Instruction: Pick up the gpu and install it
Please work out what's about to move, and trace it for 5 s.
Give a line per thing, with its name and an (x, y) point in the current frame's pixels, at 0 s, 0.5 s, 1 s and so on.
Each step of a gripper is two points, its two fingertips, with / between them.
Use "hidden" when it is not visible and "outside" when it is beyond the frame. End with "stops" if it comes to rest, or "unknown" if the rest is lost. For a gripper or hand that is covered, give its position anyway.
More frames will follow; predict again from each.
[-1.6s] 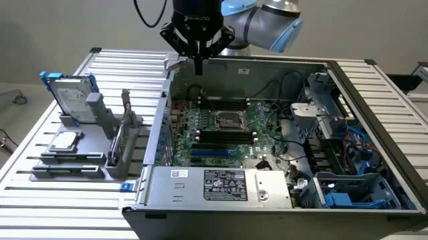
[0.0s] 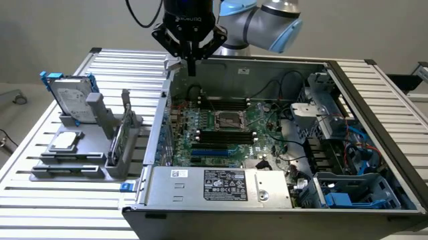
gripper: (191, 73)/(191, 73) (179, 74)/(179, 74) (167, 76)/(167, 76) (155, 78)/(155, 78) (144, 81)/(143, 81) (133, 85)/(132, 85) (122, 88)/(122, 88) (111, 91)/(111, 91) (102, 92)/(102, 92) stops

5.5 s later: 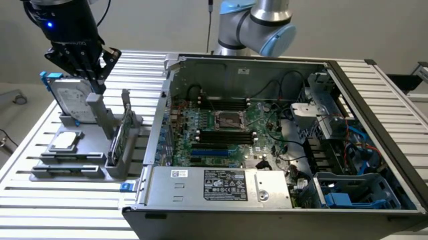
gripper: (102, 92)/(101, 92) (105, 92)/(97, 92) (108, 92)/(95, 91) (108, 94)/(96, 94) (110, 98)/(97, 97) (111, 101)/(98, 101) (112, 104)/(99, 104) (115, 108)/(103, 108) (120, 112)/(107, 112) (122, 117)/(109, 117) (122, 121)/(110, 121)

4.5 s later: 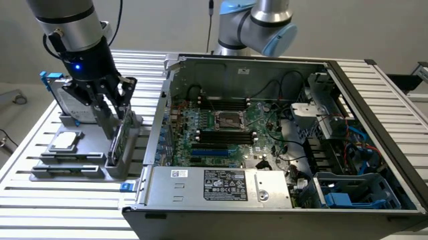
gripper: (122, 117)/(109, 117) (122, 121)/(110, 121) (123, 124)/(111, 124) (124, 126)/(112, 127) (125, 129)/(113, 129) stops

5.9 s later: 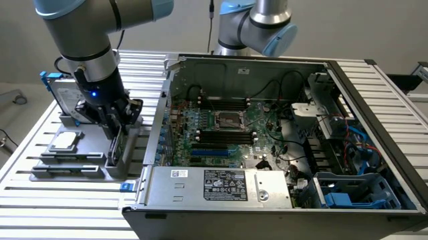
graphics card: (120, 136) (120, 136) (120, 137) (120, 137) (120, 136) (119, 134) (118, 130) (115, 123) (112, 116) (109, 109) (111, 103)
gripper: (127, 132)/(115, 132) (127, 132)/(115, 132) (125, 132)/(117, 133) (125, 132)/(117, 133) (125, 132)/(117, 132) (123, 129)/(116, 129) (121, 124)/(114, 124) (119, 118)/(111, 118) (116, 111)/(108, 111) (114, 103)/(105, 103) (115, 95)/(107, 95)

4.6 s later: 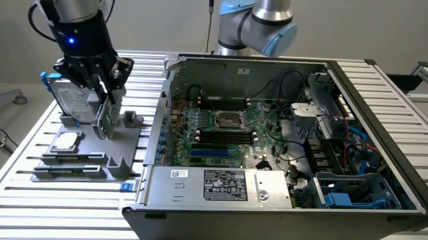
graphics card: (108, 107) (112, 102) (117, 96) (126, 91) (134, 85) (143, 79) (153, 77) (166, 79) (179, 81) (192, 83) (205, 87)
gripper: (114, 102)/(105, 102) (116, 94)/(107, 94) (121, 85)/(112, 85) (127, 75)/(118, 75) (136, 68)/(126, 67) (146, 64)/(137, 63) (158, 64)/(148, 63) (170, 64)/(160, 63) (183, 66)/(173, 65) (195, 70)/(186, 70) (207, 75)/(199, 74)

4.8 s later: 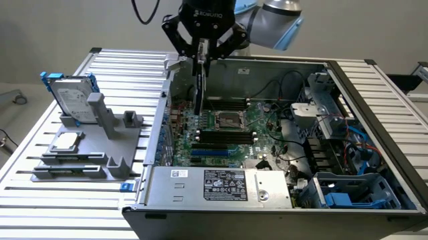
graphics card: (201, 85) (212, 90) (224, 94) (231, 97) (237, 101) (240, 104) (242, 107) stops
gripper: (203, 73)/(194, 72) (215, 77)/(206, 76) (225, 81)/(217, 81) (234, 85)/(226, 84) (238, 89)/(230, 88) (241, 92)/(233, 92) (243, 96)/(235, 95) stops

